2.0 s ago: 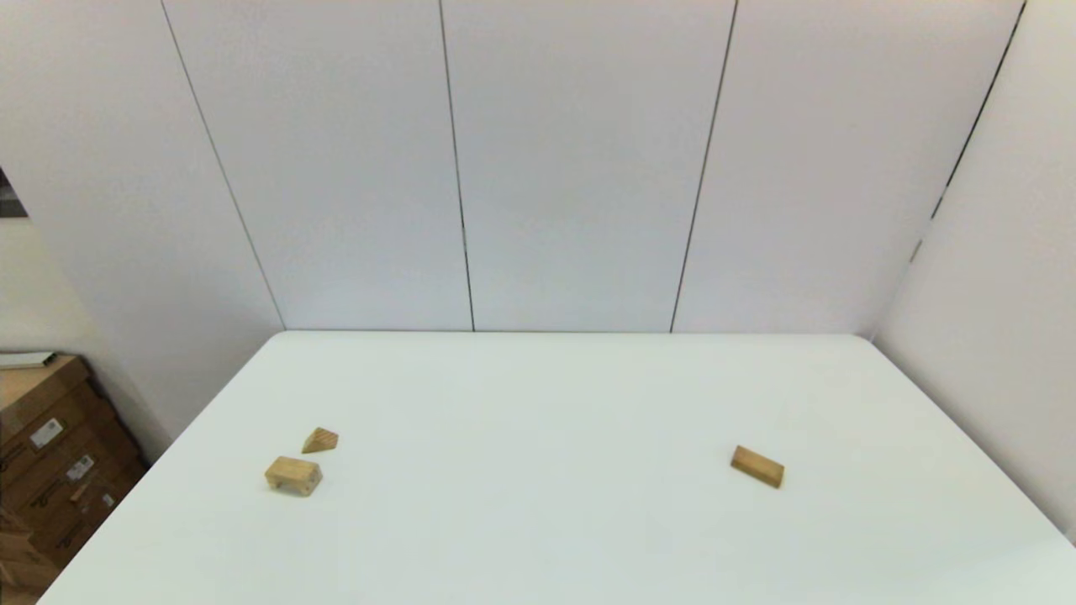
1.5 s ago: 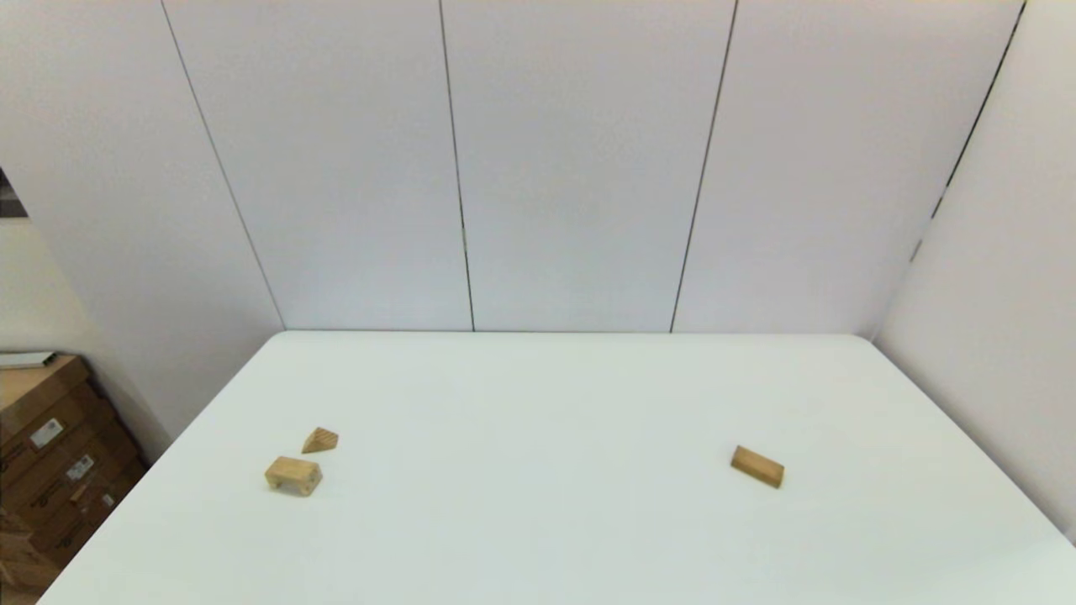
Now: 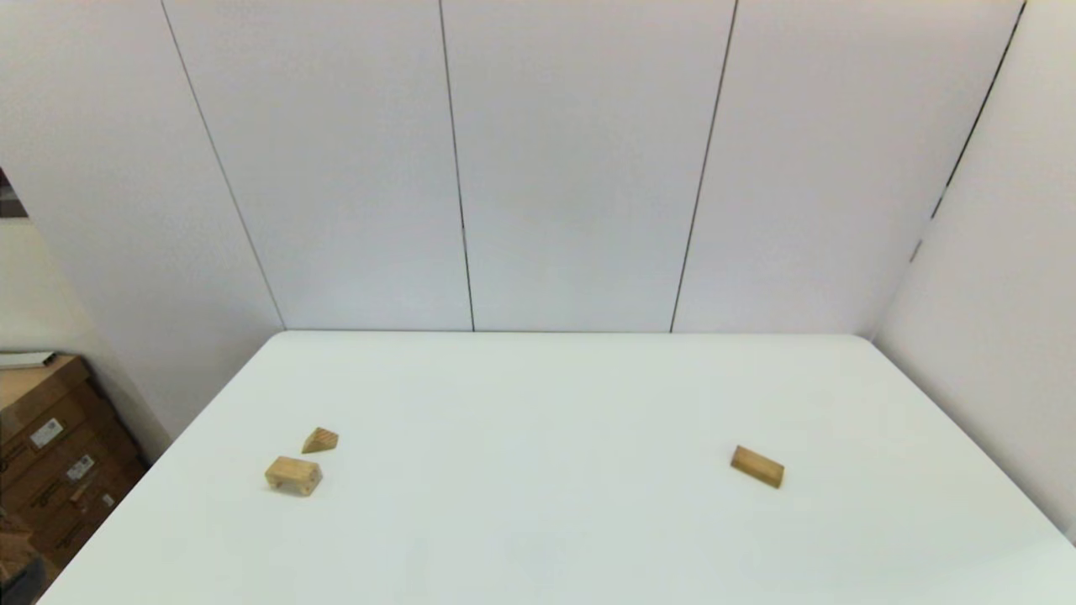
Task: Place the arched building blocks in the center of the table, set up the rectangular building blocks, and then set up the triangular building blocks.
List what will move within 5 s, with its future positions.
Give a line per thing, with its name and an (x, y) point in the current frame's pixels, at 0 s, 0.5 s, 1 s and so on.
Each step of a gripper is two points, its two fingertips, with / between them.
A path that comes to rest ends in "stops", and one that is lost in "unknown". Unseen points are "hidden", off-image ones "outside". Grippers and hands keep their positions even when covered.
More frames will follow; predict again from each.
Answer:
robot's left gripper: outside/(35, 551) outside/(113, 452) (82, 471)/(195, 448) (176, 478)/(263, 417) (238, 487)/(297, 421) (255, 495)/(309, 433) (261, 502)/(312, 439) (265, 503)/(315, 442) (267, 505)/(316, 444) (274, 498)/(310, 452) (291, 482)/(303, 467)

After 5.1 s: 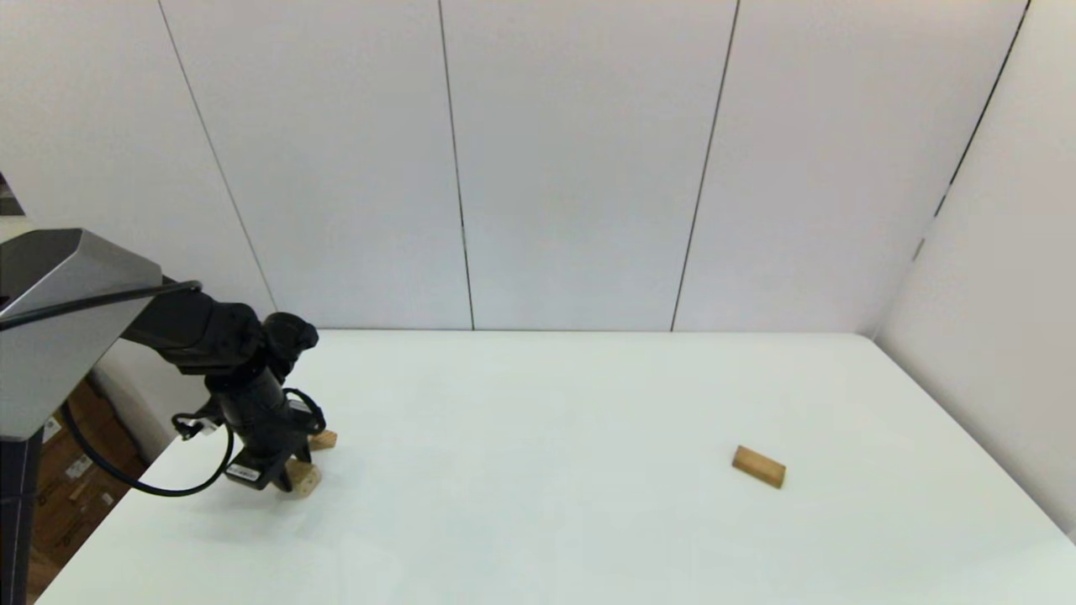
arched wooden block: (294, 477) (290, 464) (286, 450) (326, 457) (366, 464) (411, 472) (511, 482) (565, 485) (575, 494) (570, 496) (569, 501)
robot's left gripper: (291, 483)/(302, 467) (282, 482)/(294, 467) (278, 458)/(294, 444) (274, 490)/(297, 487) (318, 482)/(330, 496) (406, 464)/(410, 483) (506, 478)/(510, 497) (567, 468)/(571, 487) (569, 487)/(572, 506) stops

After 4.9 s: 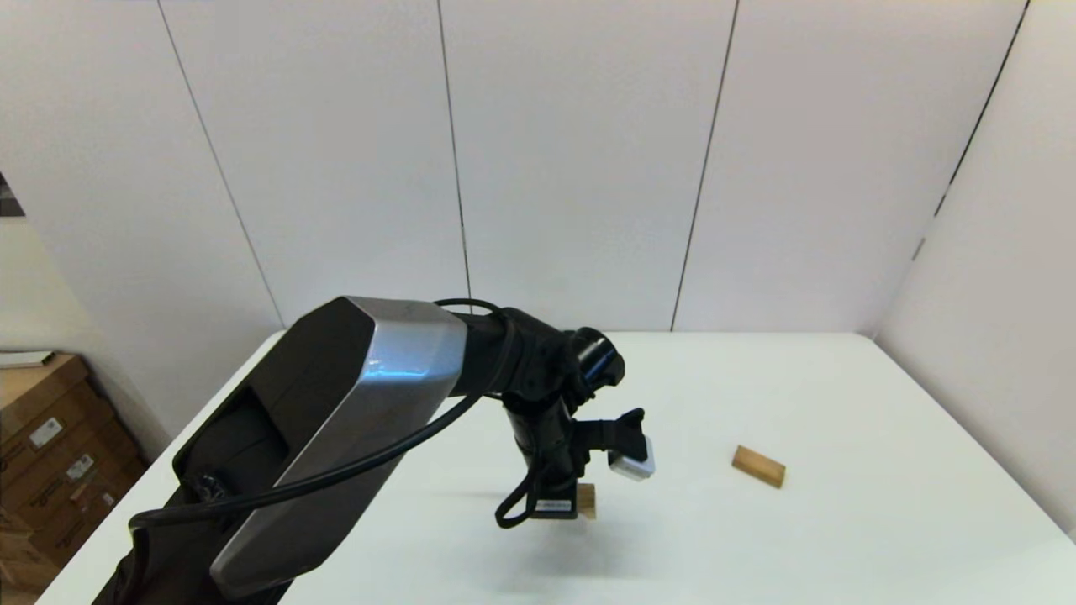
robot's left gripper: (565, 489)/(564, 509) (557, 491)/(556, 510) (556, 496)/(555, 515) (556, 490)/(555, 520) (553, 463)/(555, 521) (488, 358)/(507, 419) (343, 285)/(403, 336) (2, 361)/(111, 411) outside outside outside

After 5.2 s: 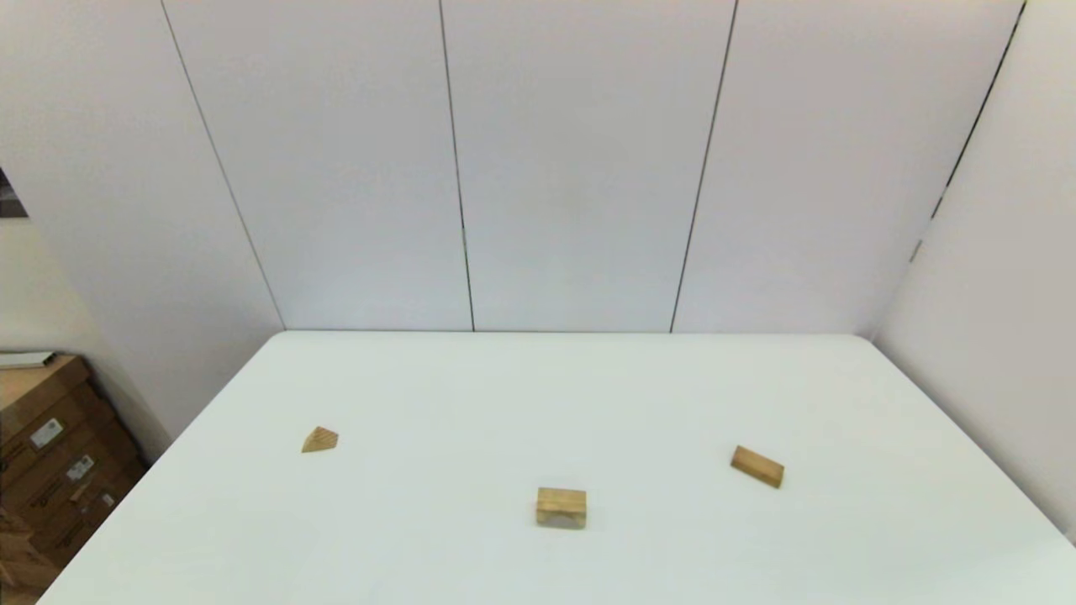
robot's right gripper: outside outside outside outside outside outside outside (944, 313)/(1048, 303) (825, 335)/(898, 318) (826, 429)/(866, 390) (826, 474)/(836, 420)

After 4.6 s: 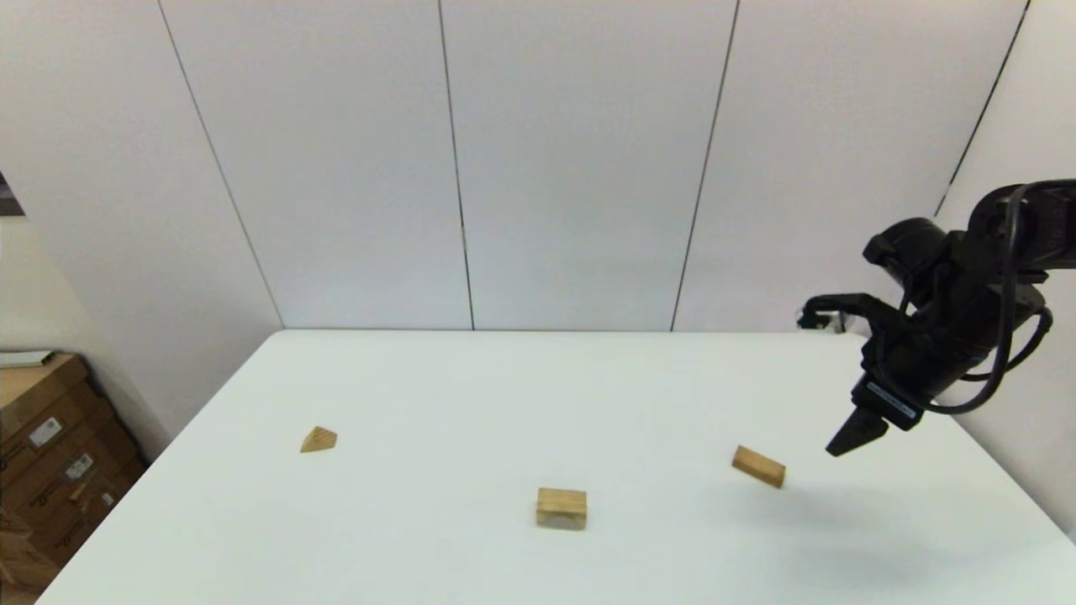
rectangular wooden block: (758, 467) (758, 467) (758, 467) (758, 467) (758, 467) (758, 467) (758, 467) (758, 467) (759, 462) (751, 446) (708, 418)
robot's right gripper: (833, 445)/(863, 400) (816, 476)/(826, 422) (769, 468)/(785, 420) (759, 480)/(774, 434) (756, 486)/(772, 441) (753, 481)/(768, 435) (753, 486)/(768, 439) (755, 482)/(766, 444) (760, 469)/(763, 458) (761, 444)/(764, 433) (728, 401)/(727, 386)

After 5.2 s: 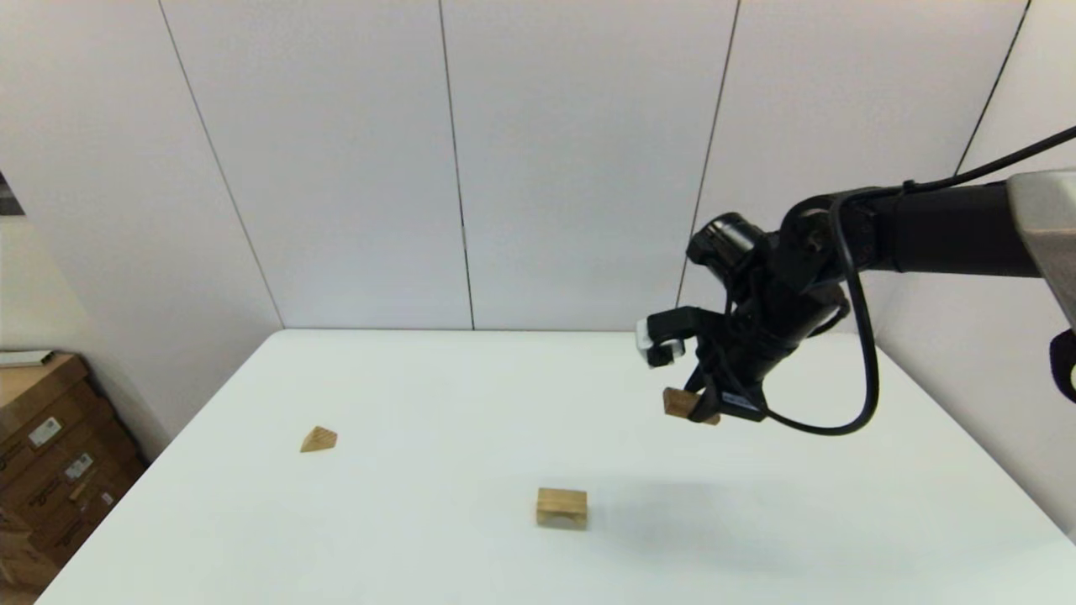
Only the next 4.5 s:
rectangular wooden block: (691, 407) (619, 462) (573, 489) (563, 502) stops
robot's right gripper: (697, 411)/(695, 396) (620, 473)/(615, 455) (571, 494)/(568, 475) (564, 509)/(563, 490) (563, 508)/(563, 490) (556, 501)/(556, 483) (564, 498)/(564, 480) stops

